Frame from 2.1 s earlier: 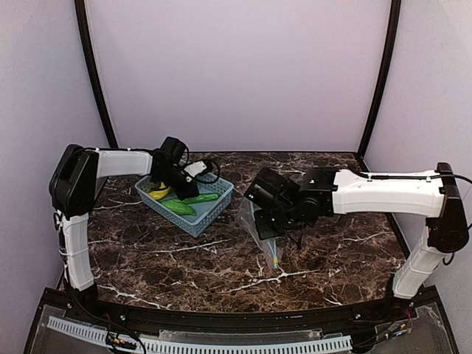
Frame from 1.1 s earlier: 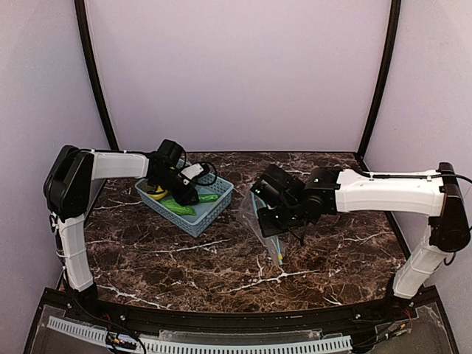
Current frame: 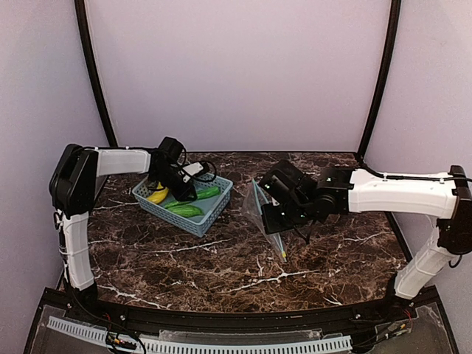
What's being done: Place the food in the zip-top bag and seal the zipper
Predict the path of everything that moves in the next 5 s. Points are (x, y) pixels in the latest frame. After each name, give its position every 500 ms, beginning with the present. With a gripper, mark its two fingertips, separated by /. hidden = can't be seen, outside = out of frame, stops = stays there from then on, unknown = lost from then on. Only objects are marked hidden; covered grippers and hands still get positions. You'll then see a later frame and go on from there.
long green cucumber: (193, 197) (187, 153) (206, 160) (206, 175) (205, 191) (204, 206) (204, 215) (218, 219) (220, 216) (232, 213) (249, 209)
clear zip-top bag with blue zipper: (264, 218) (263, 200) (263, 183) (260, 198) (258, 213) (256, 229) (254, 243) stops
robot's left gripper: (193, 194)/(196, 198) (189, 146)/(193, 149) (204, 151)/(207, 153) (228, 160)/(232, 162) (222, 192)/(225, 192) (202, 199)/(206, 198) (201, 204)/(205, 203) (218, 210)/(220, 209) (220, 206)/(222, 206) (218, 209)/(224, 208) (199, 244)/(207, 239)
robot's right gripper: (269, 221)/(269, 221) (272, 202)/(272, 202) (275, 182)/(275, 182) (271, 183)/(272, 183) (268, 215)/(269, 215) (246, 226)/(261, 225) (242, 215)/(266, 215) (227, 190)/(242, 195) (220, 188)/(229, 192) (227, 188)/(233, 190) (264, 176)/(272, 178)

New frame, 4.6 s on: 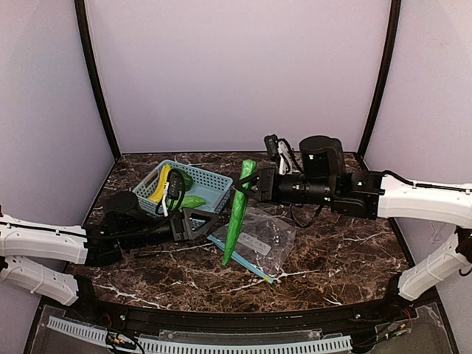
long green cucumber: (238, 211) (254, 208) (269, 206) (274, 204) (277, 202) (280, 201) (283, 201) (288, 197) (284, 183) (264, 171) (253, 170)
clear zip-top bag with blue zipper: (254, 243) (254, 243) (254, 243) (254, 243) (256, 241) (259, 240) (263, 238) (267, 235) (270, 233) (268, 231) (260, 229)
robot's left gripper: (211, 220)/(218, 217) (199, 250)/(207, 246) (207, 253)/(213, 250) (215, 253)/(220, 251) (218, 249)/(223, 247) (220, 245)/(225, 242) (229, 236)/(232, 235) (238, 229)/(238, 229) (245, 207)/(245, 206) (249, 208)/(249, 208) (245, 207)/(245, 207)
robot's right gripper: (238, 185)/(244, 187) (266, 178)/(273, 180) (268, 180)/(276, 182) (272, 180)/(281, 182) (277, 177)/(285, 179) (280, 176)/(288, 178) (283, 177)/(291, 178) (286, 176)/(295, 178) (282, 159)/(291, 159) (260, 148)/(270, 144) (246, 154)/(257, 150)

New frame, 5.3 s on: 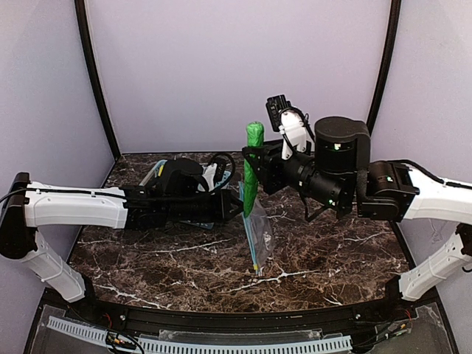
long green cucumber: (251, 170) (251, 175) (252, 189) (253, 207) (248, 221) (247, 227) (249, 231) (247, 233) (248, 230) (243, 228) (232, 220)
clear zip-top bag with blue zipper: (256, 228) (251, 222) (246, 221) (242, 224) (238, 223) (238, 221) (237, 223) (237, 223) (237, 223) (232, 226) (224, 225)
robot's left gripper: (244, 206)/(245, 206) (243, 202)/(243, 202) (243, 198)/(243, 198) (242, 196)/(243, 196) (240, 198)/(240, 198) (237, 198)/(237, 198) (236, 200)/(236, 200) (231, 198)/(231, 197) (231, 199)/(231, 199) (230, 203)/(230, 203) (232, 206)/(232, 205)
robot's right gripper: (244, 151)/(255, 147) (242, 157)/(254, 153) (243, 178)/(255, 173) (243, 198)/(254, 194) (240, 206)/(256, 201) (240, 206)/(259, 200) (239, 210)/(264, 202) (250, 219)/(273, 210) (256, 224)/(270, 220) (251, 219)/(259, 216) (235, 212)/(242, 209)

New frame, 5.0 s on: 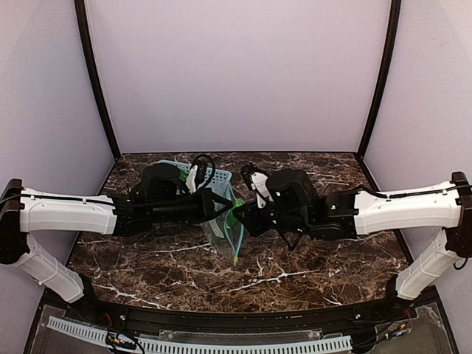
long green cucumber: (232, 220) (236, 218) (237, 228) (235, 237) (234, 237) (234, 237) (232, 236) (232, 231) (249, 221) (251, 242) (249, 249)
clear zip-top bag with blue zipper: (224, 225) (231, 220) (238, 217) (231, 221) (230, 221) (230, 221) (228, 221) (223, 219) (240, 213) (254, 223) (256, 227)
robot's left gripper: (232, 205)/(232, 205) (238, 201)/(238, 201) (242, 202)/(242, 202) (236, 203)/(236, 203) (234, 202)/(234, 202) (233, 202)/(233, 202) (231, 201)/(232, 201) (227, 200)/(227, 200) (229, 187)/(229, 187) (242, 209)/(242, 209) (244, 212)/(244, 211)
robot's right gripper: (234, 212)/(242, 209) (236, 208)/(244, 204) (237, 211)/(250, 204) (245, 204)/(263, 195) (263, 240)/(279, 235) (247, 252)/(260, 247) (232, 258)/(243, 252) (233, 251)/(235, 250) (254, 239)/(256, 238) (277, 251)/(282, 249) (261, 246)/(284, 238)

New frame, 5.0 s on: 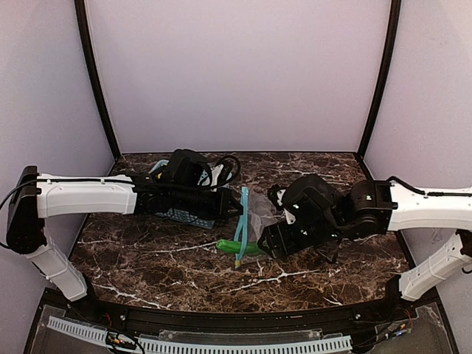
long green cucumber: (249, 249) (249, 249) (246, 244) (249, 227) (249, 239) (251, 239) (248, 242) (244, 242) (243, 239) (244, 235) (238, 235)
clear zip-top bag with blue zipper: (256, 226) (256, 226) (255, 223) (253, 211) (253, 220) (256, 219) (254, 223) (251, 227) (251, 227) (250, 220) (246, 222)
robot's left gripper: (244, 212)/(244, 212) (244, 212)/(244, 212) (241, 209)/(241, 209) (241, 207)/(241, 207) (240, 210)/(241, 210) (228, 219)/(238, 220) (222, 224)/(237, 224) (239, 222)/(243, 222) (225, 224)/(225, 224) (238, 217)/(238, 217) (233, 219)/(233, 219)
robot's right gripper: (259, 245)/(283, 236) (228, 255)/(258, 237) (224, 253)/(255, 234) (241, 228)/(267, 219) (247, 222)/(249, 222) (251, 215)/(252, 215) (255, 218)/(255, 218) (252, 220)/(252, 220) (265, 216)/(265, 216) (267, 214)/(268, 214) (263, 221)/(271, 221)

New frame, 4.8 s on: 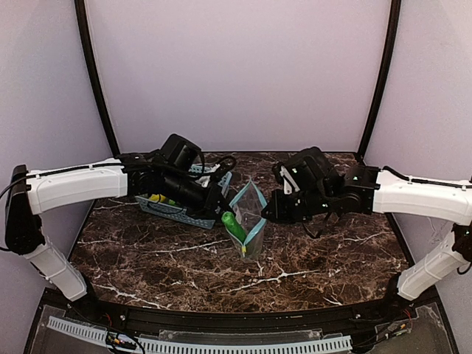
long green cucumber: (239, 232) (237, 242) (237, 244) (237, 244) (237, 244) (240, 242) (245, 229) (240, 231) (240, 227) (238, 228) (233, 227)
clear zip-top bag with blue zipper: (247, 219) (243, 229) (243, 231) (243, 231) (244, 231) (244, 229) (237, 225) (230, 228) (229, 226) (227, 226) (226, 223)
robot's right gripper: (263, 213)/(265, 214) (258, 216)/(278, 212) (219, 228)/(242, 213) (216, 228)/(237, 214) (214, 227)/(238, 209) (221, 230)/(235, 219) (240, 211)/(253, 205) (239, 218)/(259, 209) (248, 212)/(264, 207) (246, 206)/(252, 205) (245, 204)/(245, 204)

